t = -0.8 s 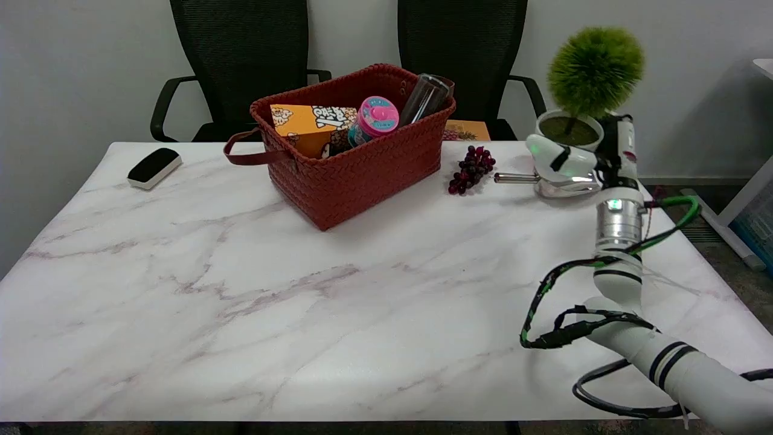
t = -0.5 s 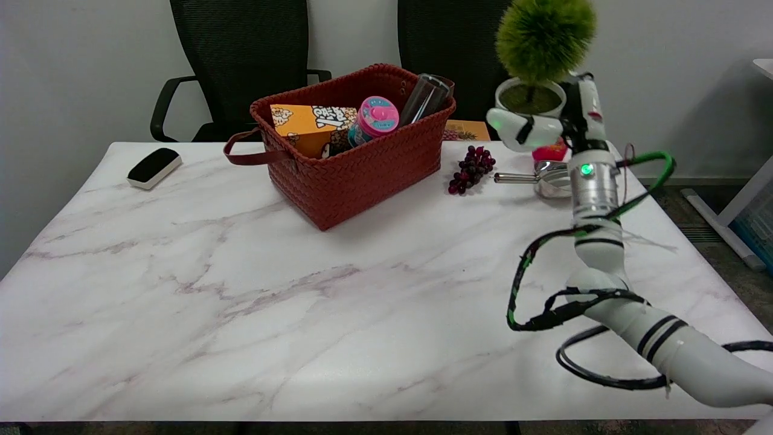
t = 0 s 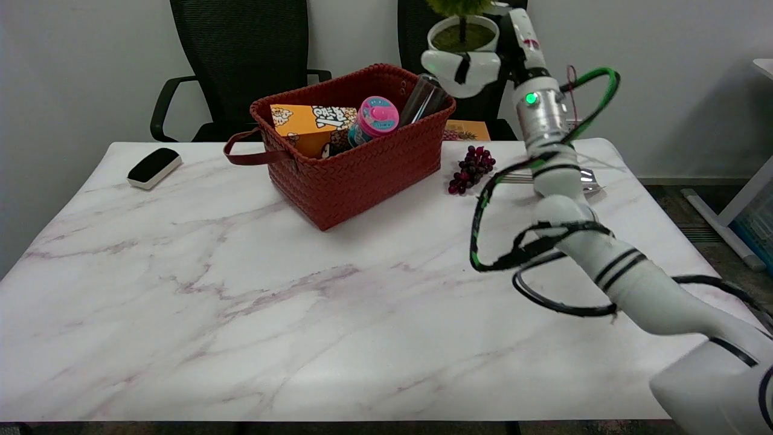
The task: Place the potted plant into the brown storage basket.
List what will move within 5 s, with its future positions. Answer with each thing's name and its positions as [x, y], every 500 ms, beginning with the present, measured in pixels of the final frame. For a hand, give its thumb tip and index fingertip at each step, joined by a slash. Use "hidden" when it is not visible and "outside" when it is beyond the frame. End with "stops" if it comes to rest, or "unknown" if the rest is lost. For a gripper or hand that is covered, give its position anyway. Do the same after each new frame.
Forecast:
green plant in white pot: [464, 18] [401, 6] [386, 13] [372, 20] [361, 27] [366, 35] [366, 37] [361, 39] [347, 70] [365, 89] [386, 92]
white five-fingered robot hand: [424, 58]/[473, 14] [367, 29]/[414, 2] [355, 38]/[399, 10] [342, 46]/[384, 18] [334, 55]/[374, 26] [340, 61]/[379, 32] [343, 62]/[381, 29] [344, 70]/[390, 13] [348, 86]/[395, 3] [350, 91]/[395, 2] [352, 80]/[396, 0]

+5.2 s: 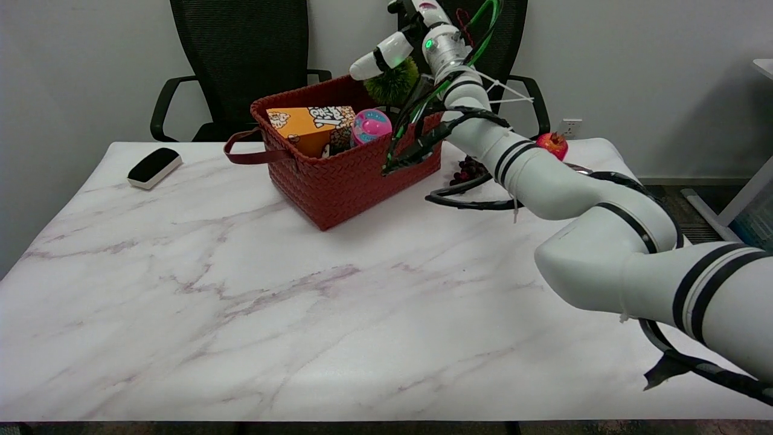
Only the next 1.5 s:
white five-fingered robot hand: [353, 73]/[396, 0] [374, 60]/[430, 0] [417, 101]/[483, 0] [446, 139]/[531, 16]

